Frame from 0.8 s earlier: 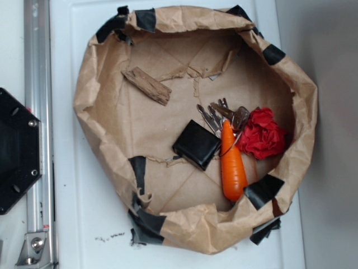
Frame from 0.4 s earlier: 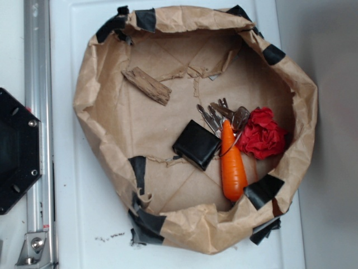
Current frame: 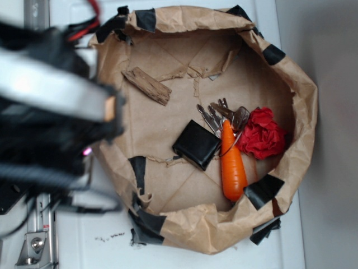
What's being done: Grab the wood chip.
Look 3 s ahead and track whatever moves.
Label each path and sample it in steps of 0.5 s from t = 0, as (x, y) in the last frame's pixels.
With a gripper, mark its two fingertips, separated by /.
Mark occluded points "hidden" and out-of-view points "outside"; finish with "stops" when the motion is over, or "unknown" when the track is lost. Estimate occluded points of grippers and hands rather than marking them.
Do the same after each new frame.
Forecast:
black robot gripper: (56, 165)/(70, 62) (109, 140)/(126, 55) (139, 124)/(158, 55) (141, 123)/(159, 60) (136, 116)/(154, 58) (137, 104)/(150, 67) (142, 94)/(150, 77)

